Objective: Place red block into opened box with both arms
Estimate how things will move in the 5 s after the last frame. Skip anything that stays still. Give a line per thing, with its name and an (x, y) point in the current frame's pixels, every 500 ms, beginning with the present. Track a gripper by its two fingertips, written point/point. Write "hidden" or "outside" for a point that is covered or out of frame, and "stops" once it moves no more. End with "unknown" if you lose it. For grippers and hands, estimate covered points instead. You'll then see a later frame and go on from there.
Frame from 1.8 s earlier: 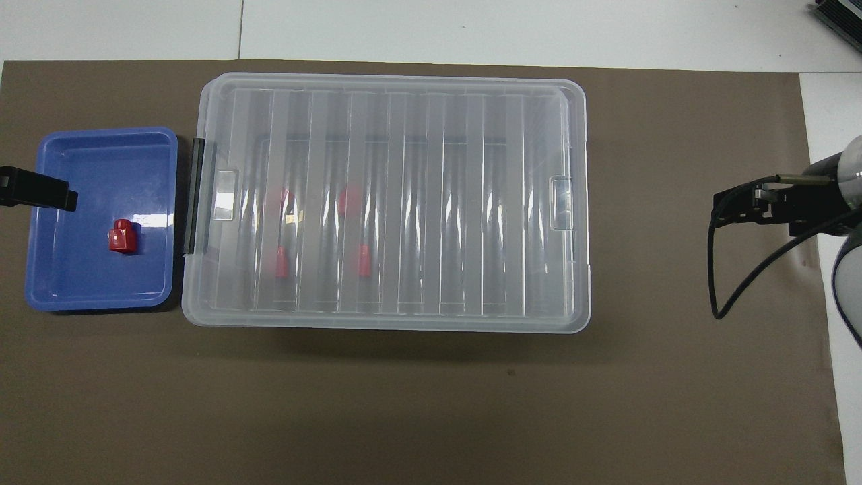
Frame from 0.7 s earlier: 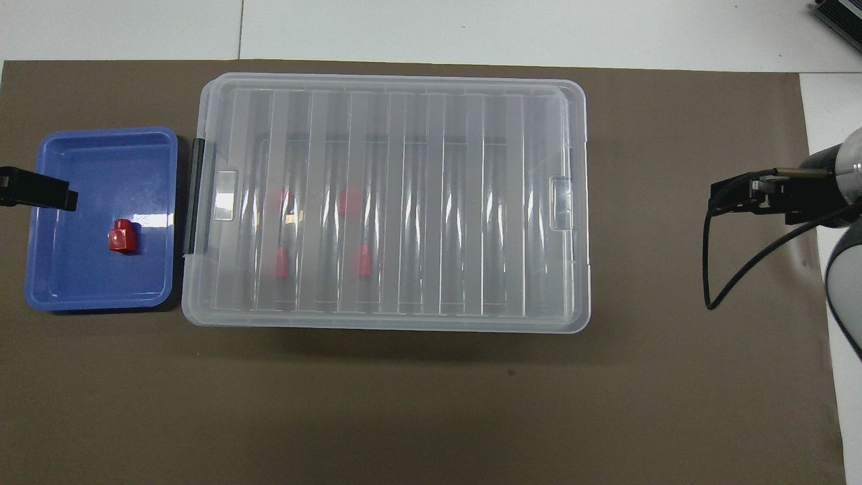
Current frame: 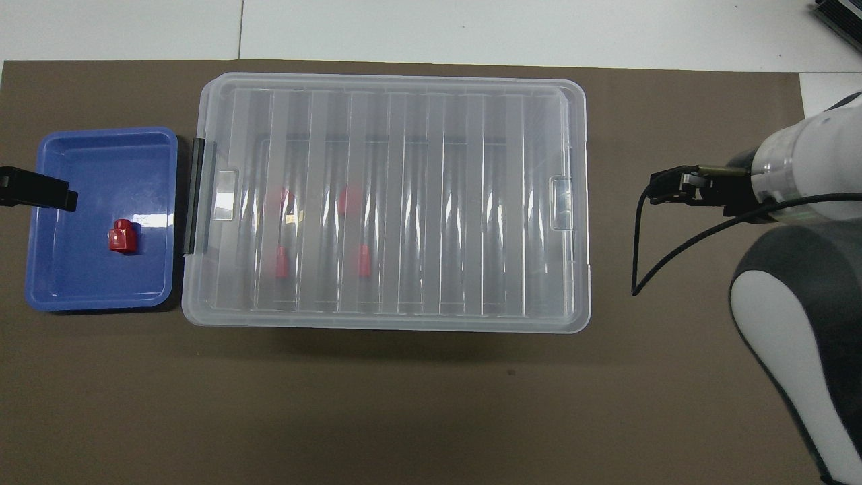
clear plastic ribbed lid: (391, 202) (391, 202) (391, 202) (391, 202) (391, 202) (421, 201) (467, 201) (514, 203) (550, 205) stops
robot's left gripper: (66, 199)/outside (66, 199)/outside (66, 199)/outside (66, 199)/outside (66, 199)/outside (66, 199)/outside (46, 202)/outside (40, 214)/outside (62, 216)/outside (76, 214)/(16, 220) (114, 223)/(61, 229)
robot's right gripper: (690, 210)/(625, 198) (654, 214)/(595, 203) (631, 214)/(574, 205) (624, 217)/(568, 209) (641, 212)/(585, 207) (664, 207)/(608, 204) (710, 200)/(655, 203) (755, 198)/(700, 208) (782, 199)/(728, 212) (777, 198)/(723, 211) (752, 209)/(692, 213)

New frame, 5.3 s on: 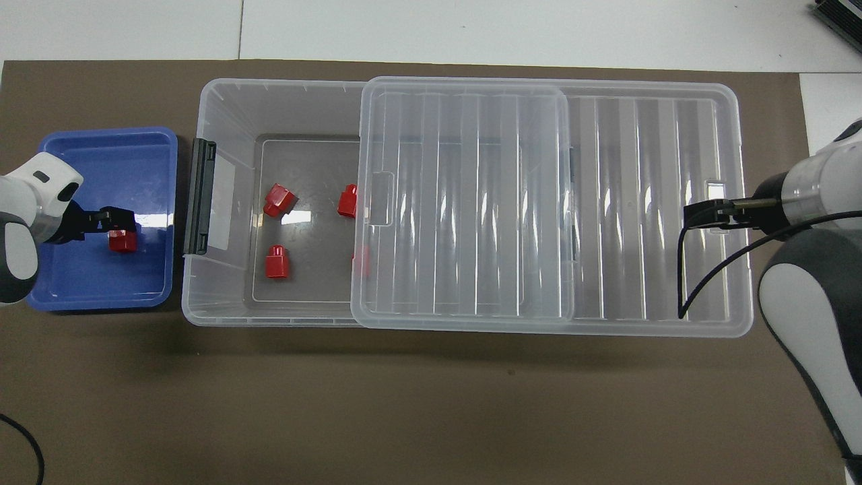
red block: (123, 237) (123, 237) (123, 237) (115, 231) (122, 213) (202, 207) (290, 232) (302, 251) (312, 246) (311, 240) (311, 238)
robot's left gripper: (130, 224)/(82, 234) (138, 231)/(90, 241) (140, 233)/(102, 241) (137, 235)/(120, 238) (104, 203)/(82, 208) (220, 198)/(199, 209) (301, 226)/(283, 237) (306, 243)/(289, 253) (318, 240)/(301, 247) stops
robot's right gripper: (755, 224)/(691, 223) (773, 221)/(702, 221) (784, 218)/(712, 217) (788, 219)/(716, 217) (787, 220)/(715, 217) (787, 220)/(715, 217) (787, 220)/(715, 217) (789, 220)/(724, 216) (786, 212)/(734, 207) (774, 194)/(773, 194) (789, 182)/(789, 181)

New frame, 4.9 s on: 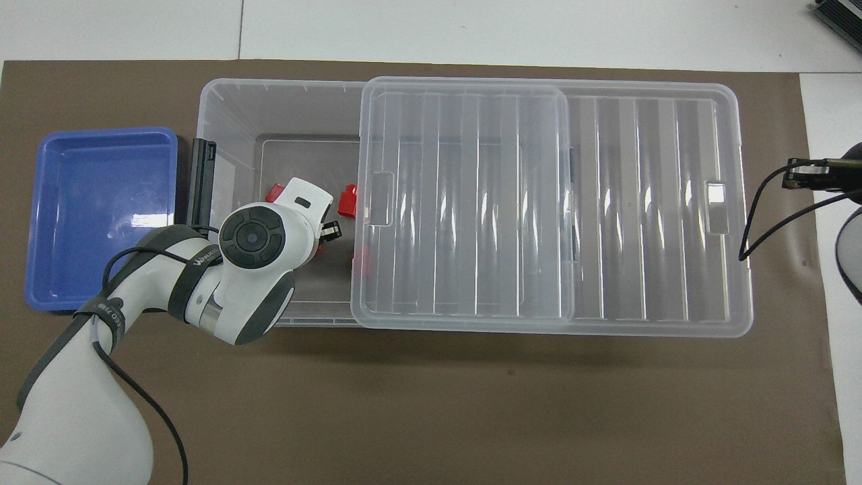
clear plastic ribbed lid: (552, 205) (552, 205) (552, 205) (552, 205) (551, 205) (546, 205) (524, 204) (475, 203) (435, 202) (400, 202) (392, 202)
robot's left gripper: (316, 236)/(299, 241) (323, 234)/(294, 243) (326, 233)/(291, 245) (316, 220)/(278, 233) (280, 214)/(234, 229) (162, 204)/(90, 218) (56, 234)/outside (67, 236)/outside (65, 236)/outside (52, 235)/outside (59, 224)/outside
robot's right gripper: (789, 181)/(789, 181) (775, 188)/(775, 188) (768, 188)/(767, 188) (767, 189)/(767, 189) (764, 189)/(763, 189) (737, 187)/(736, 187) (700, 188)/(699, 188) (670, 205)/(669, 205) (627, 221)/(626, 221) (598, 227)/(597, 227) (598, 224)/(598, 225)

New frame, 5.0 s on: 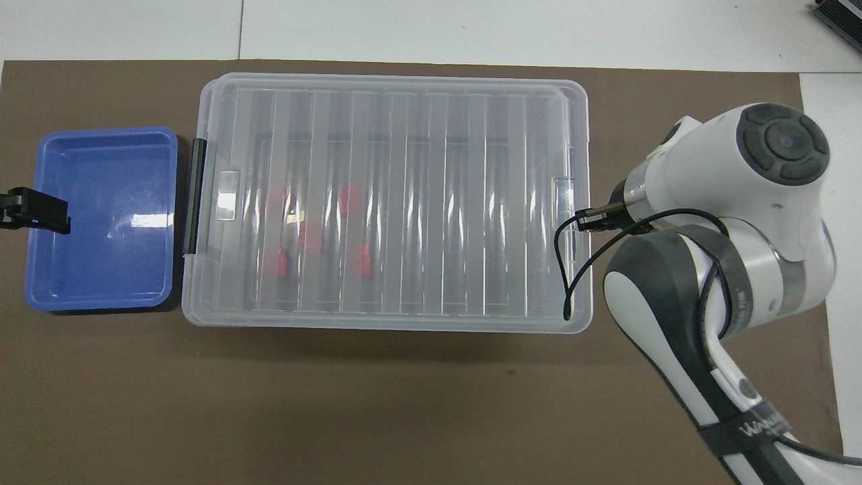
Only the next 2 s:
robot's right gripper: (598, 225)/(598, 225) (664, 207)/(647, 207) (752, 203)/(687, 200) (793, 212)/(720, 209) (794, 226)/(720, 223)

